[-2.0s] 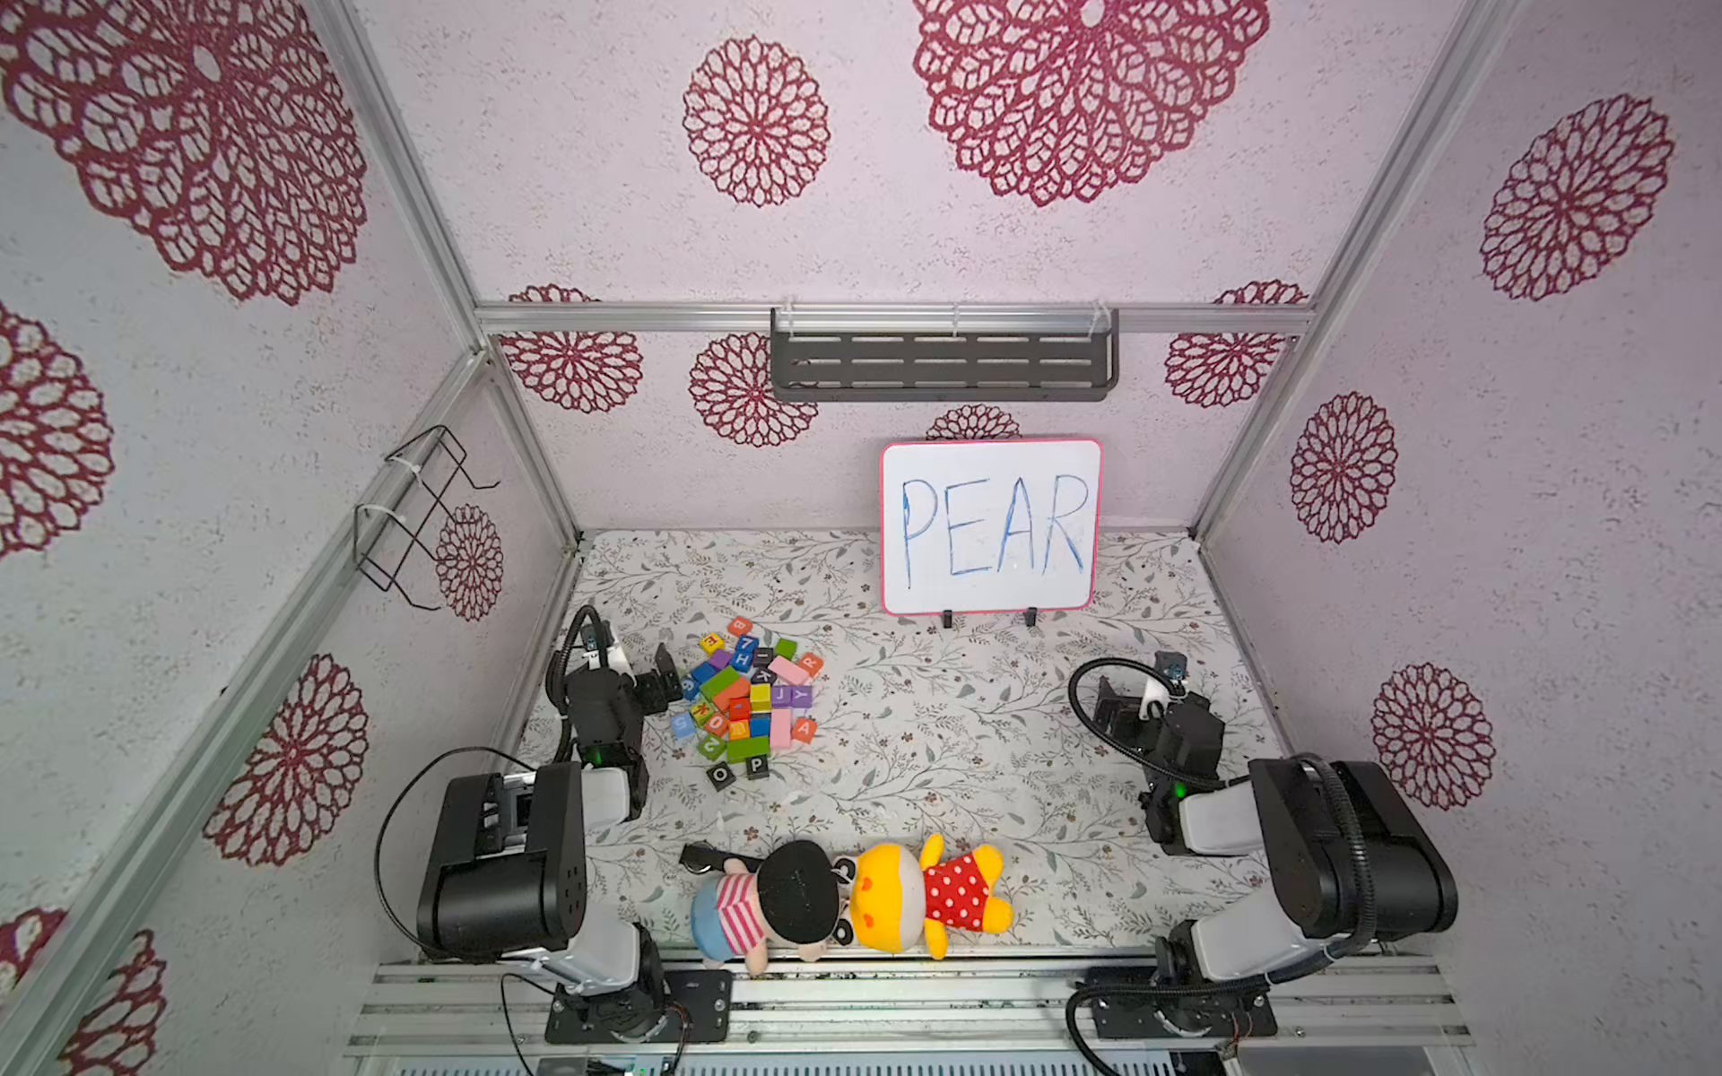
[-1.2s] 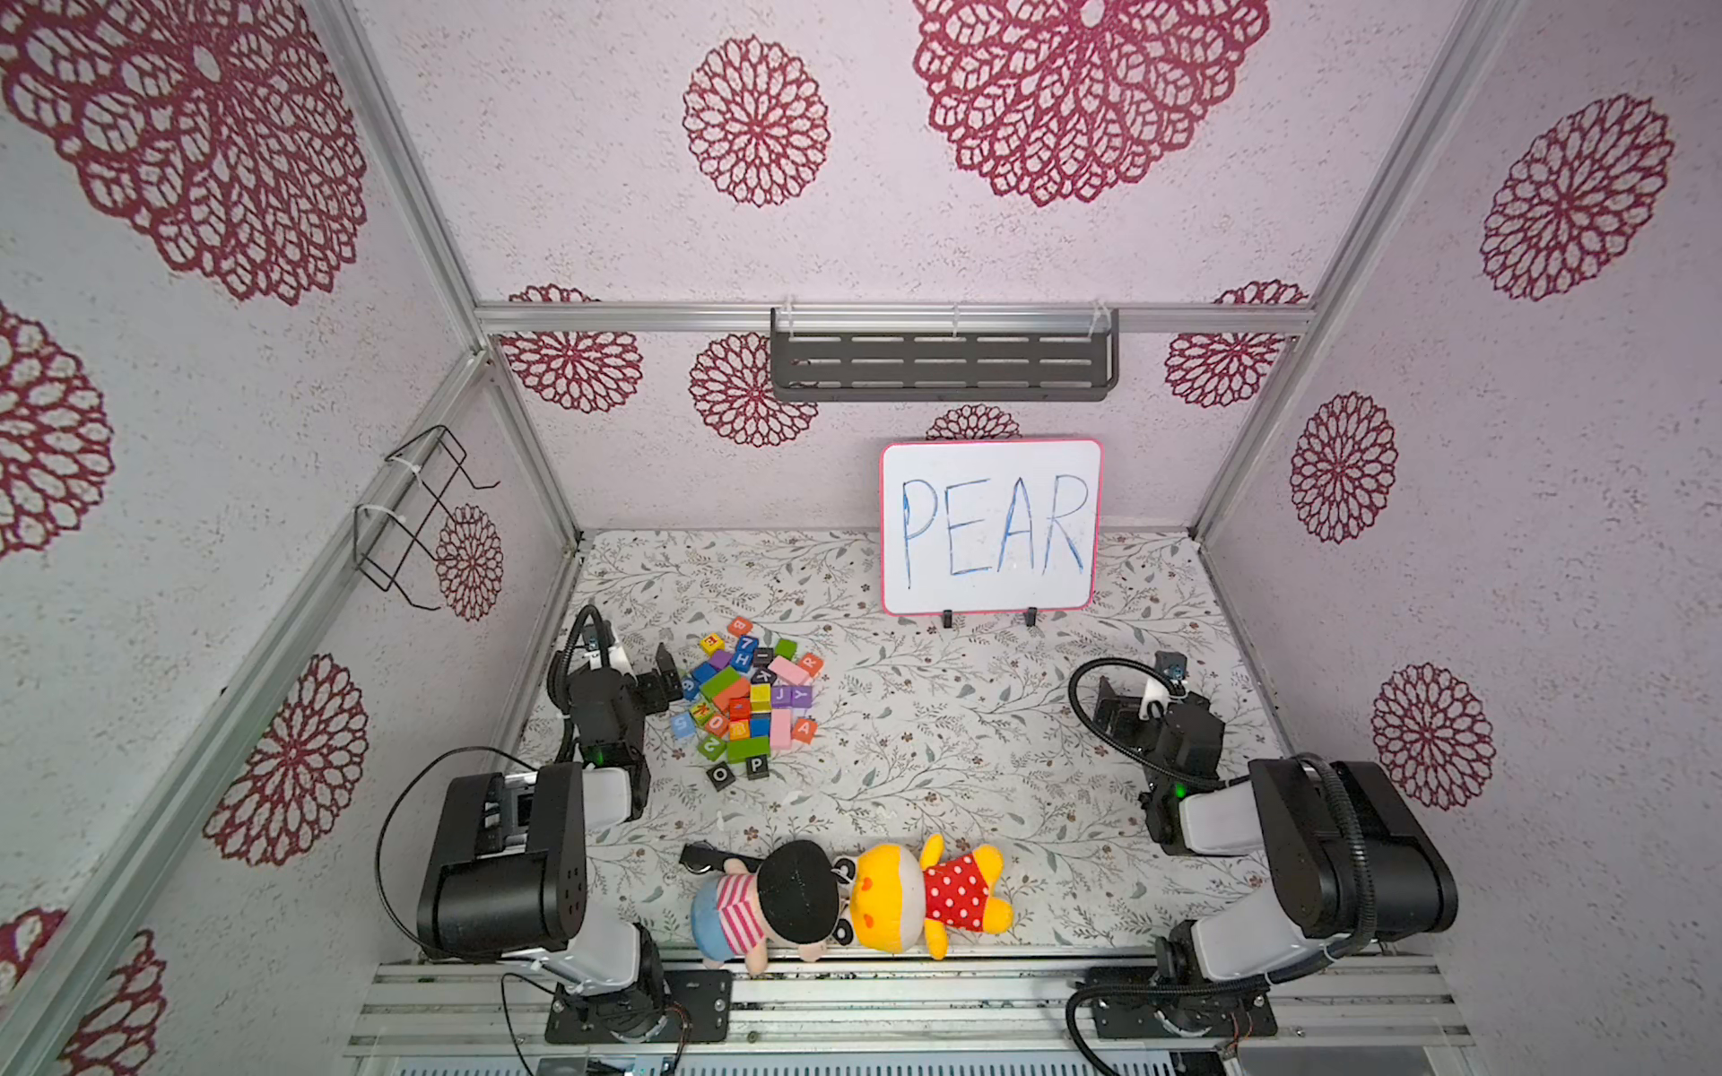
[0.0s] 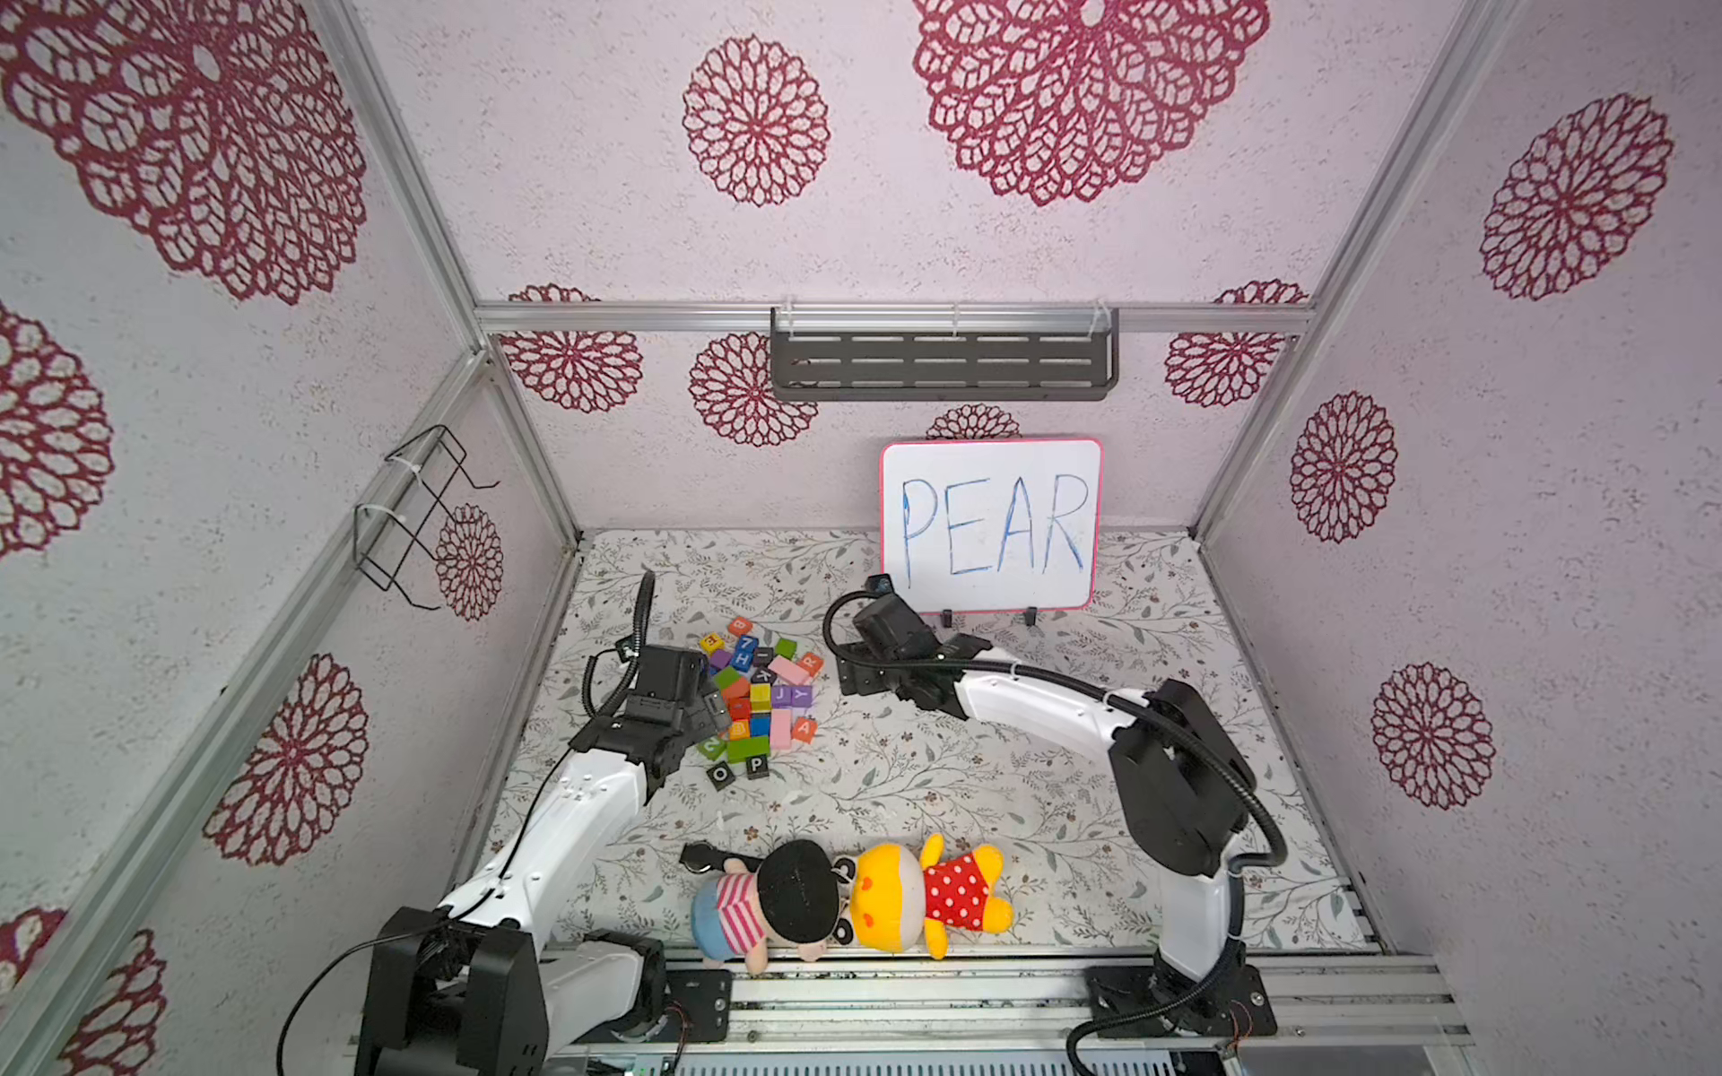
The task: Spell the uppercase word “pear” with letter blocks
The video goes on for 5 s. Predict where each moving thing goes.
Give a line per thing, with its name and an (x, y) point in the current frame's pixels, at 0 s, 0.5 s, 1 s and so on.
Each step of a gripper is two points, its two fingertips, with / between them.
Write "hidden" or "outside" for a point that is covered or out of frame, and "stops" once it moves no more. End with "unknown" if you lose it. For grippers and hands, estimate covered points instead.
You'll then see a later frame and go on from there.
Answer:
robot's left gripper: (640, 731)/(706, 701) (635, 792)/(696, 748) (633, 808)/(683, 752) (638, 807)/(687, 751) (638, 810)/(688, 755) (638, 807)/(688, 751) (643, 809)/(692, 754) (687, 747)/(737, 701) (729, 697)/(781, 659) stops
robot's right gripper: (845, 661)/(901, 651) (770, 718)/(802, 714) (737, 746)/(766, 739) (746, 759)/(775, 752) (748, 765)/(775, 757) (752, 768)/(779, 759) (762, 764)/(781, 758) (822, 746)/(842, 742) (894, 681)/(913, 683) (907, 680)/(925, 682) (916, 673)/(934, 675)

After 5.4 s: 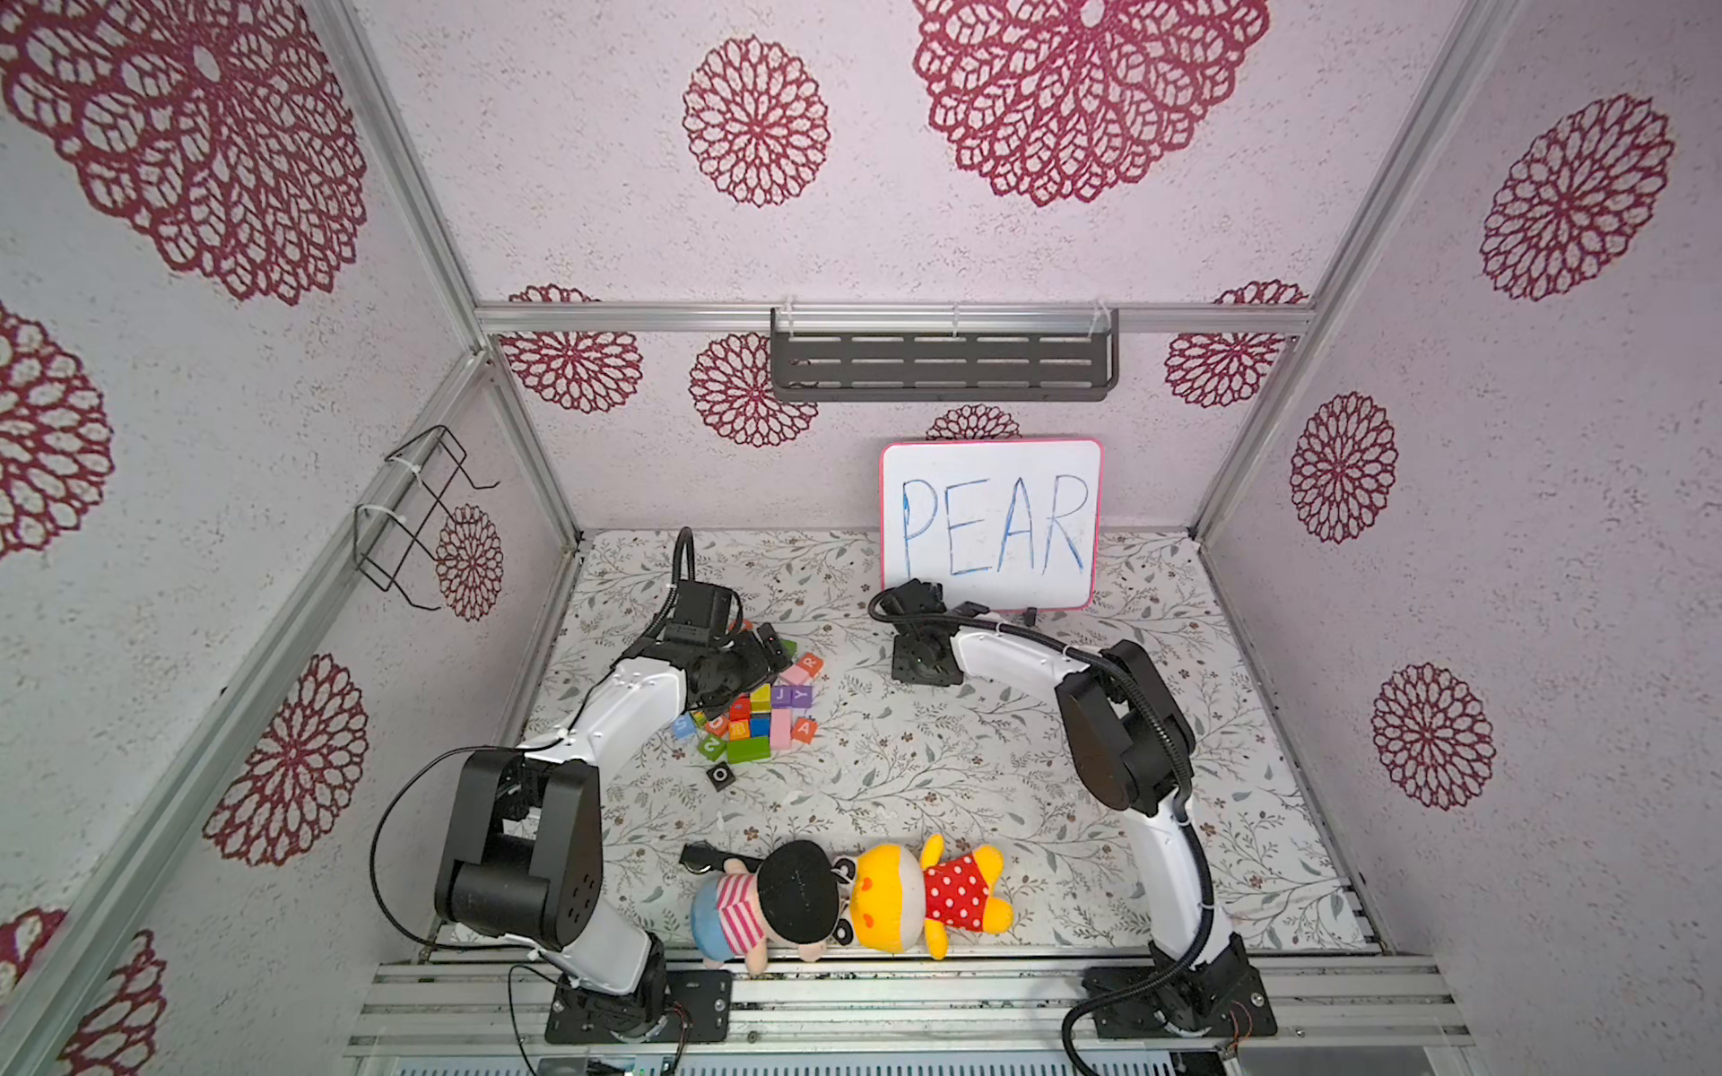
robot's left gripper: (740, 691)/(790, 656) (746, 691)/(797, 657) (746, 692)/(797, 657) (745, 694)/(796, 659) (742, 699)/(794, 664) (686, 709)/(738, 667) (688, 721)/(735, 686) (681, 752)/(730, 714) (671, 714)/(721, 680) (663, 661)/(704, 634) (674, 640)/(709, 619)
robot's right gripper: (913, 668)/(931, 669) (912, 667)/(932, 669) (914, 667)/(932, 668) (911, 663)/(933, 665) (911, 666)/(938, 668) (879, 630)/(907, 630) (828, 646)/(857, 639) (802, 668)/(832, 657) (790, 645)/(822, 632) (774, 642)/(805, 628) (784, 662)/(831, 637)

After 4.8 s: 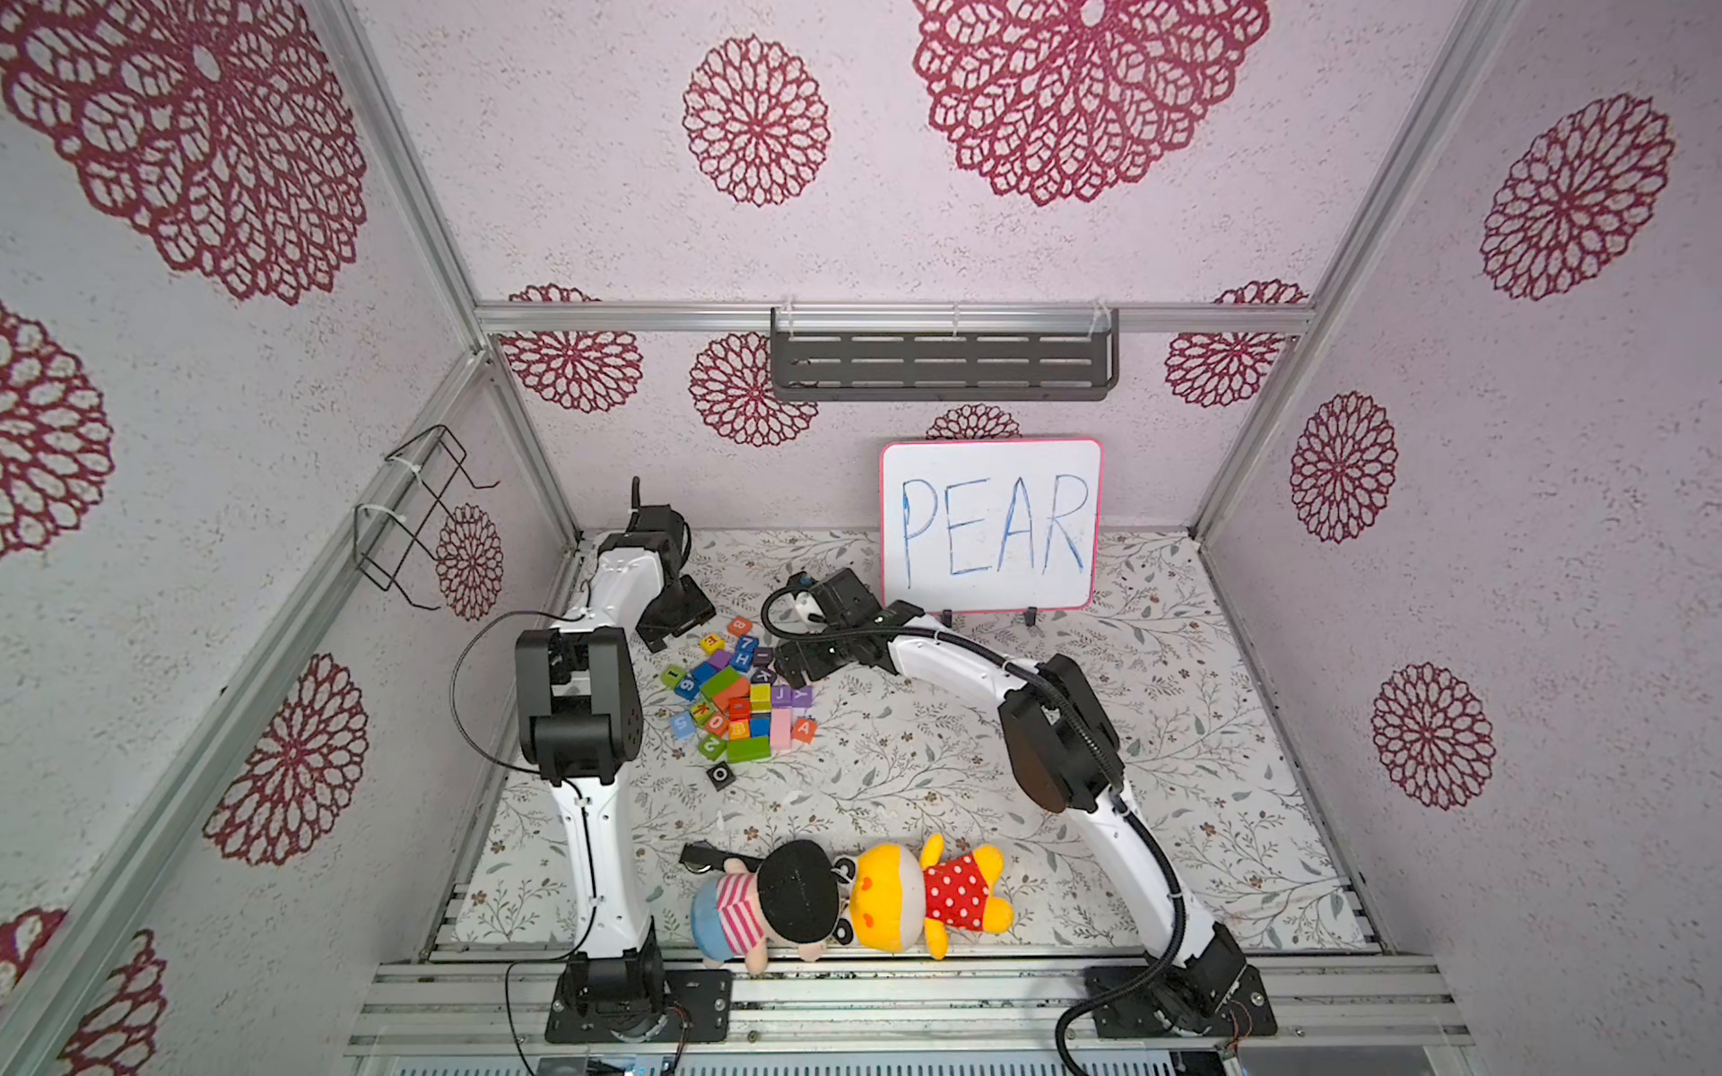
yellow letter E block: (710, 643) (710, 643) (710, 644) (716, 647) (777, 648) (869, 680) (916, 719) (928, 734) hidden (917, 713) hidden
robot's left gripper: (666, 645)/(700, 623) (695, 644)/(723, 629) (697, 648)/(716, 638) (699, 647)/(716, 639) (782, 636)/(800, 629) (872, 674)/(892, 672) (918, 718)/(937, 722) (910, 725)/(944, 736) (883, 734)/(916, 745) (860, 716)/(892, 719) (801, 693)/(855, 676)
robot's right gripper: (778, 666)/(825, 642) (793, 653)/(840, 629) (799, 657)/(847, 633) (800, 657)/(849, 635) (849, 658)/(902, 637) (925, 744)/(982, 729) (949, 752)/(1009, 743) (963, 749)/(1024, 744) (962, 746)/(1023, 741) (951, 747)/(1008, 737) (898, 713)/(937, 699)

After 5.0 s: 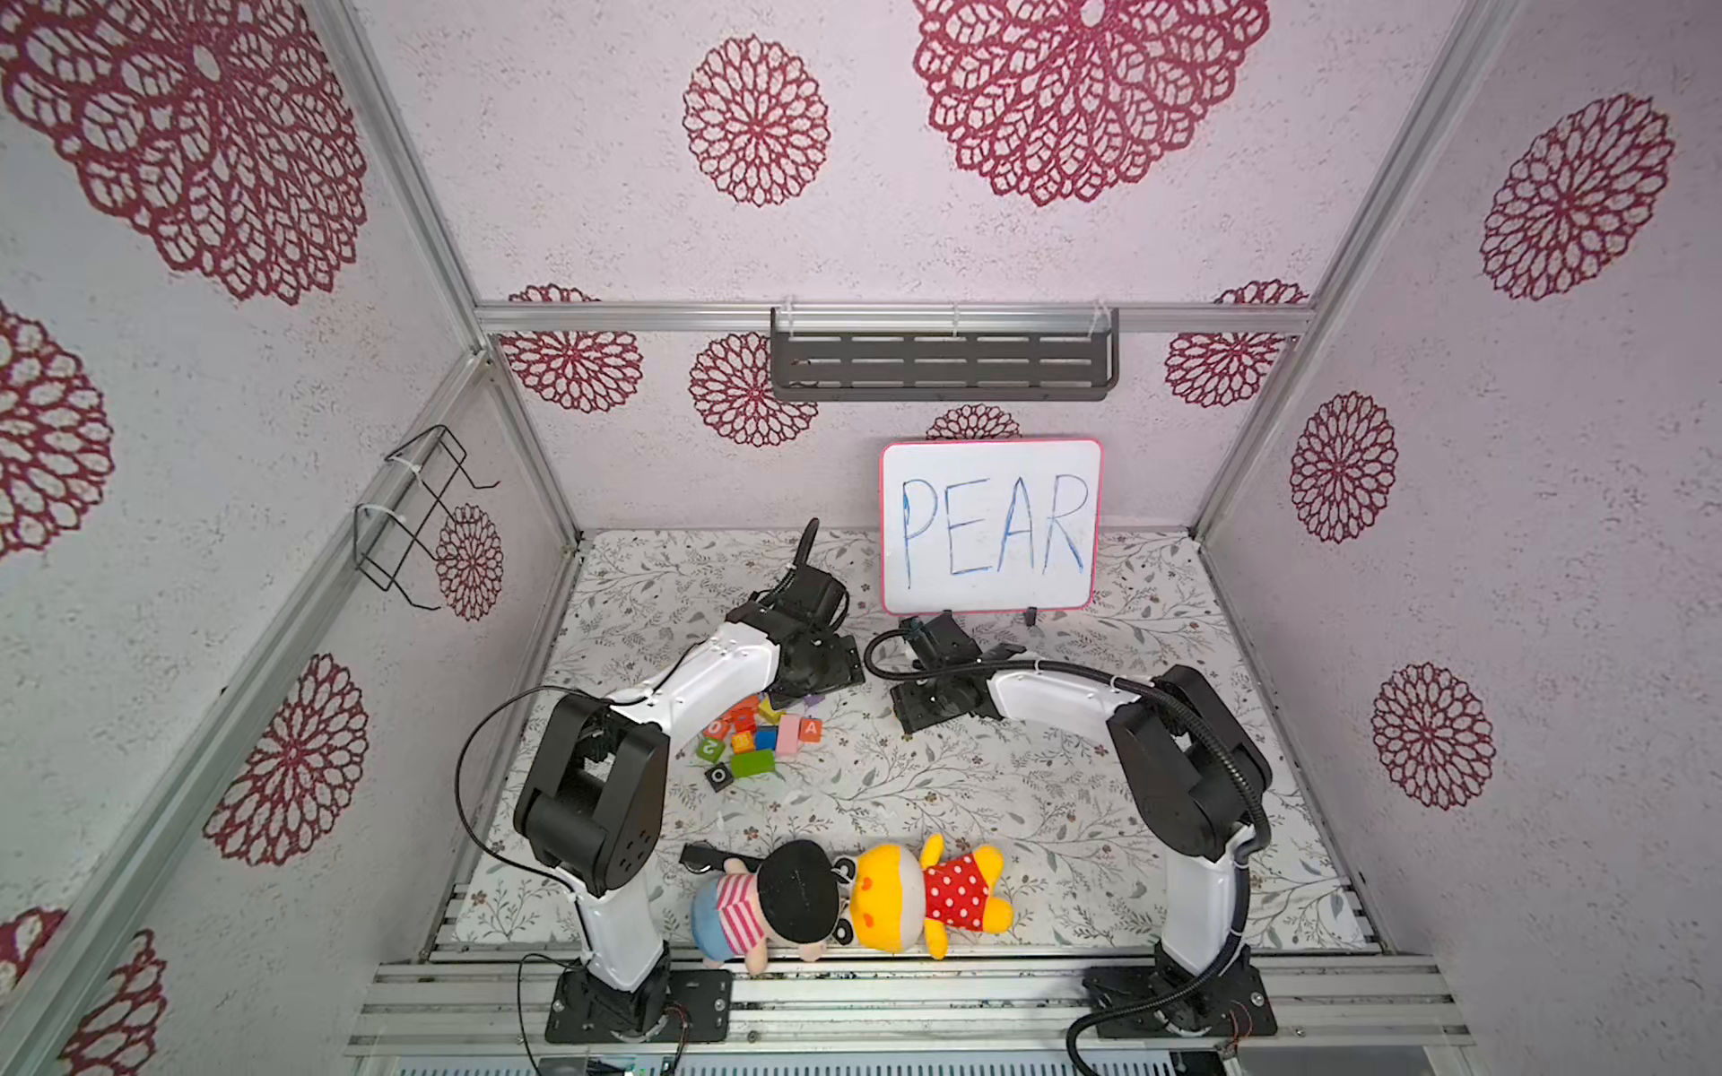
robot's left gripper: (801, 692)/(855, 675) (790, 710)/(852, 691) (797, 705)/(858, 686) (811, 682)/(871, 663) (812, 678)/(872, 658) (814, 679)/(873, 659) (813, 683)/(872, 663) (814, 686)/(873, 665) (815, 684)/(873, 663) (810, 692)/(868, 667) (765, 709)/(823, 677)
robot's right gripper: (897, 713)/(935, 700) (897, 711)/(917, 704) (927, 697)/(945, 694) (950, 662)/(968, 664) (943, 661)/(960, 663) (944, 665)/(961, 667) (941, 661)/(959, 664) (938, 662)/(960, 665) (936, 661)/(962, 664) (929, 652)/(959, 655) (871, 679)/(905, 676)

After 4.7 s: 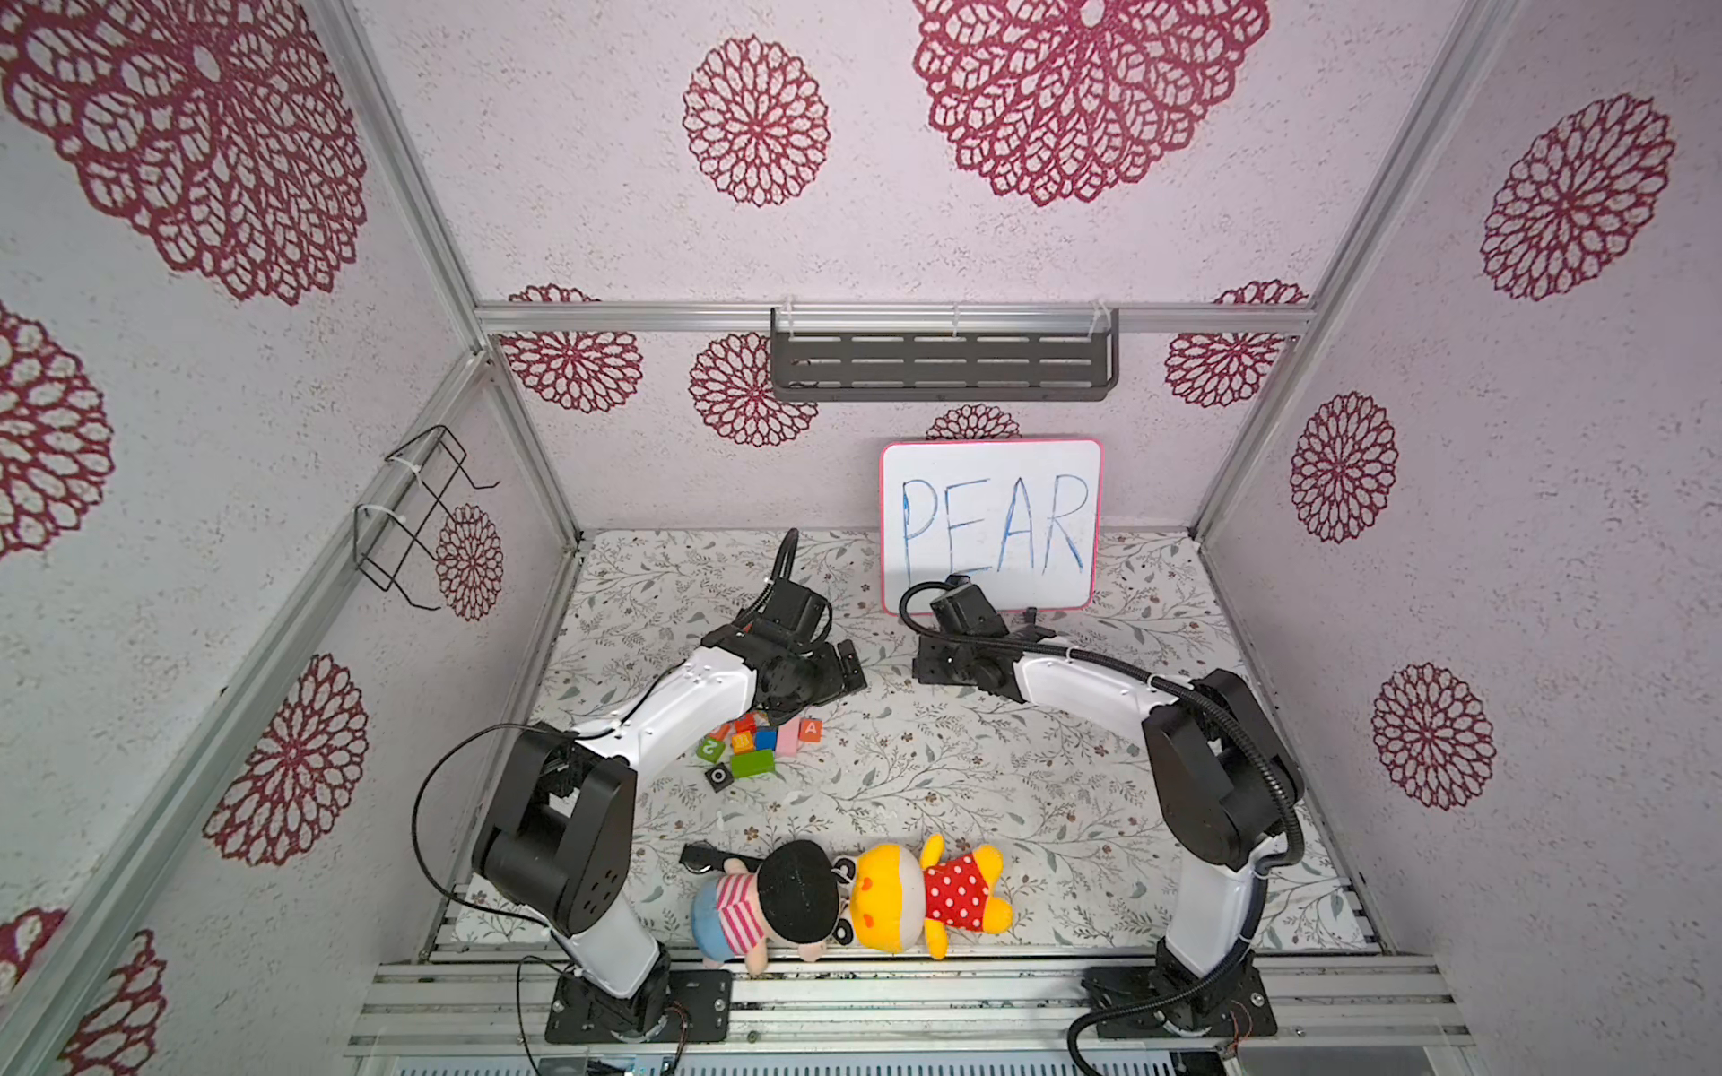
robot's left gripper: (802, 703)/(861, 677) (747, 721)/(803, 687) (722, 757)/(777, 718) (724, 759)/(778, 720) (721, 758)/(774, 718) (722, 762)/(775, 722) (723, 760)/(776, 720) (724, 762)/(776, 722) (755, 738)/(808, 702) (812, 690)/(866, 659) (825, 682)/(879, 652)
robot's right gripper: (917, 661)/(949, 662) (858, 679)/(890, 680) (802, 722)/(839, 722) (796, 726)/(830, 723) (801, 729)/(833, 725) (803, 728)/(829, 724) (799, 725)/(818, 722) (791, 727)/(809, 723) (852, 705)/(871, 703) (951, 663)/(970, 666) (966, 660)/(984, 663)

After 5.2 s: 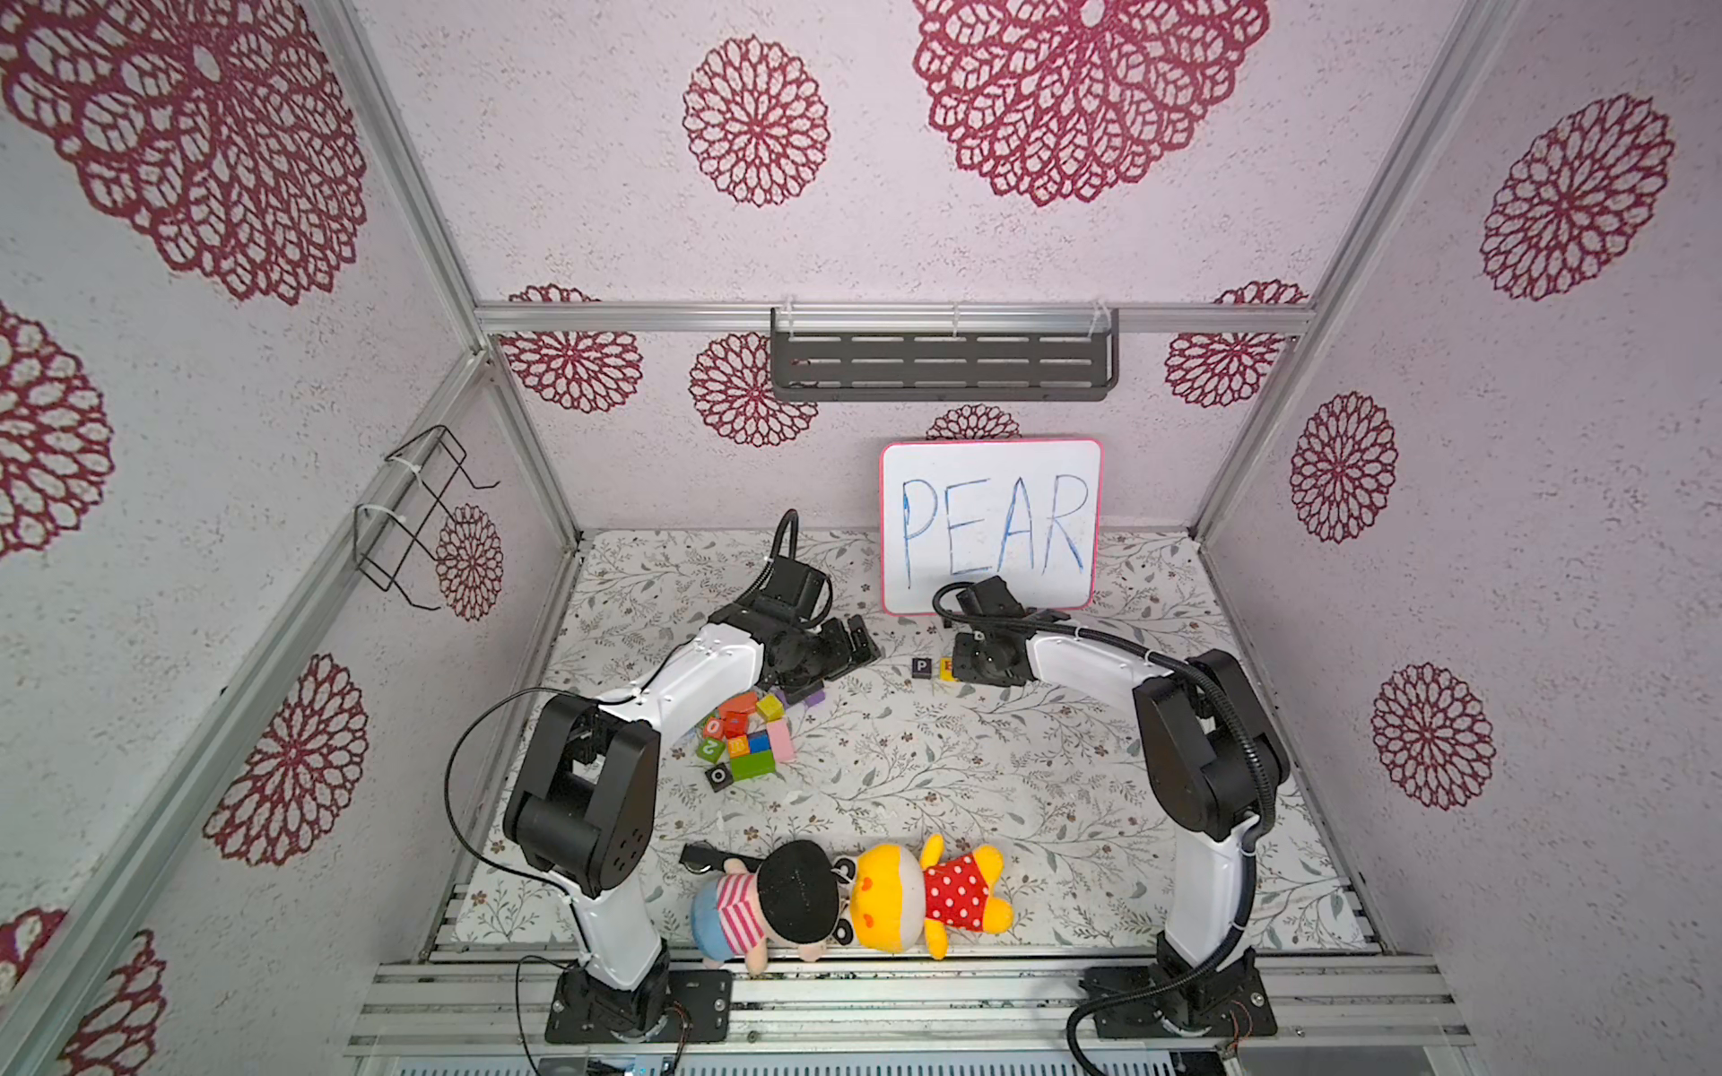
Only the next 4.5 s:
robot's left gripper: (824, 683)/(879, 653) (824, 684)/(878, 655) (823, 684)/(878, 655) (823, 684)/(878, 655) (824, 684)/(878, 655) (823, 685)/(878, 655) (823, 687)/(877, 657) (815, 691)/(869, 662) (770, 721)/(823, 687) (737, 728)/(787, 689)
robot's right gripper: (967, 665)/(985, 667) (968, 664)/(986, 667) (973, 661)/(991, 664) (974, 667)/(992, 670) (973, 666)/(991, 668) (972, 664)/(990, 666) (970, 663)/(991, 666) (969, 659)/(995, 662) (916, 662)/(945, 662) (818, 646)/(850, 638)

